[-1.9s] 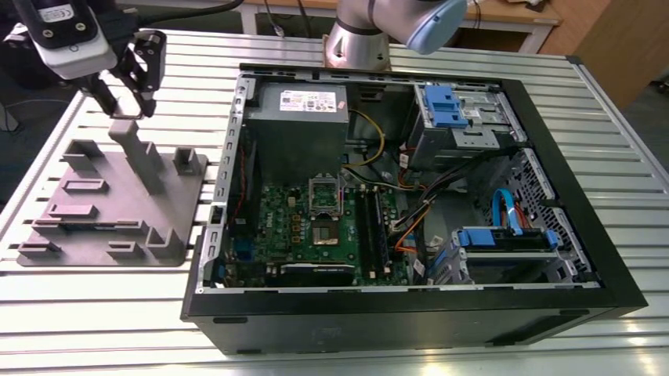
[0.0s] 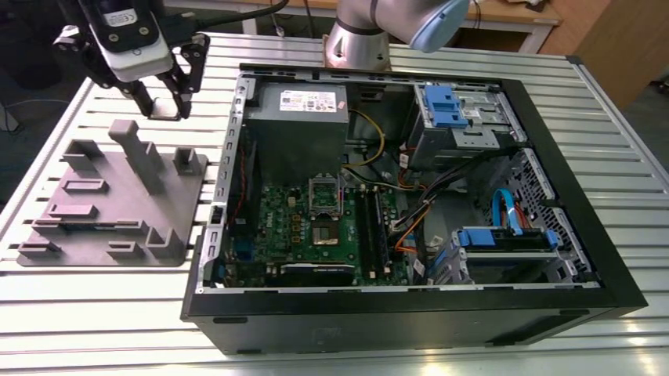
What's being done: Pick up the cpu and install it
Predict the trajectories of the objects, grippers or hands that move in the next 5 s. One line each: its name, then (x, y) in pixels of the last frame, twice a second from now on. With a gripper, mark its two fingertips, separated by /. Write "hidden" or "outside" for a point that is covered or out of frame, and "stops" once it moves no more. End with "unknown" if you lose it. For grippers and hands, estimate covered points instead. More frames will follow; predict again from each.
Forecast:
silver square CPU chip: (165, 109) (175, 110) (186, 110) (198, 110) (208, 110) (219, 110) (226, 111) (228, 111) (233, 111) (240, 111) (251, 112)
gripper: (187, 119)/(154, 118) (197, 119)/(164, 119) (207, 120)/(175, 119) (219, 120)/(187, 119) (231, 120)/(199, 119) (244, 120)/(212, 119) (245, 120)/(213, 119) (247, 120)/(215, 119) (251, 120)/(220, 119) (259, 120)/(228, 119) (270, 121)/(239, 120)

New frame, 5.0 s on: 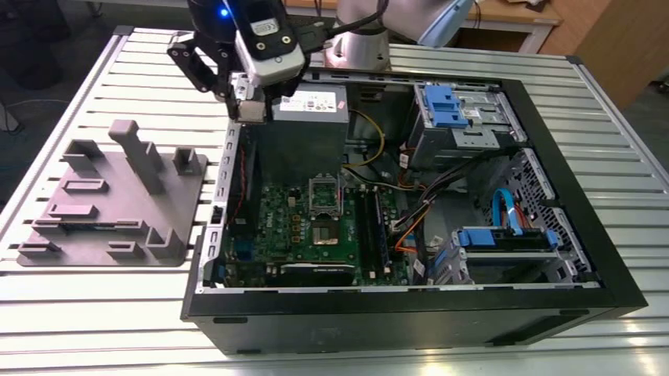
silver square CPU chip: (251, 112) (263, 112) (276, 112) (289, 113) (301, 113) (312, 114) (318, 114) (324, 114) stops
gripper: (270, 121)/(239, 120) (283, 121)/(252, 120) (295, 121)/(264, 120) (307, 122)/(276, 120) (319, 122)/(288, 121) (330, 122)/(299, 121) (339, 122)/(309, 121) stops

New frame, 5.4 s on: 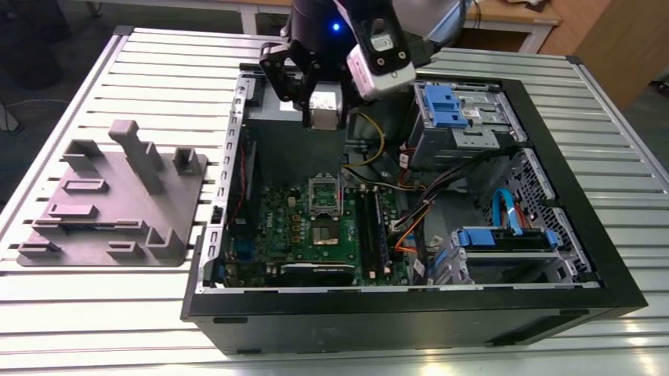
silver square CPU chip: (324, 119) (324, 122) (324, 125) (325, 128) (325, 129) (325, 129) (325, 131) (325, 133) (325, 136) (325, 141) (325, 146)
gripper: (341, 128)/(310, 127) (341, 130)/(310, 129) (341, 133)/(310, 132) (342, 136)/(310, 135) (342, 137)/(310, 136) (342, 138)/(310, 137) (342, 139)/(310, 138) (342, 142)/(310, 141) (342, 145)/(311, 144) (343, 150)/(311, 149) (343, 154)/(311, 154)

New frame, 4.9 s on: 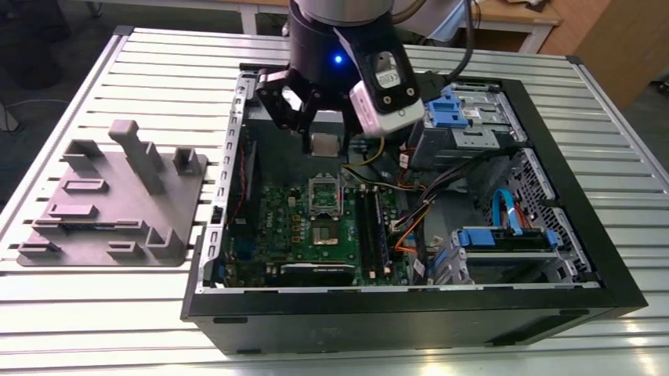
silver square CPU chip: (325, 145) (325, 147) (325, 149) (325, 151) (325, 152) (325, 155) (325, 158) (325, 162) (325, 167) (324, 171) (324, 174)
gripper: (343, 154)/(311, 153) (343, 156)/(311, 155) (343, 156)/(311, 155) (343, 158)/(311, 157) (343, 160)/(311, 159) (344, 163)/(311, 162) (344, 166)/(311, 165) (343, 170)/(311, 169) (343, 175)/(310, 174) (342, 179)/(310, 179) (342, 182)/(310, 182)

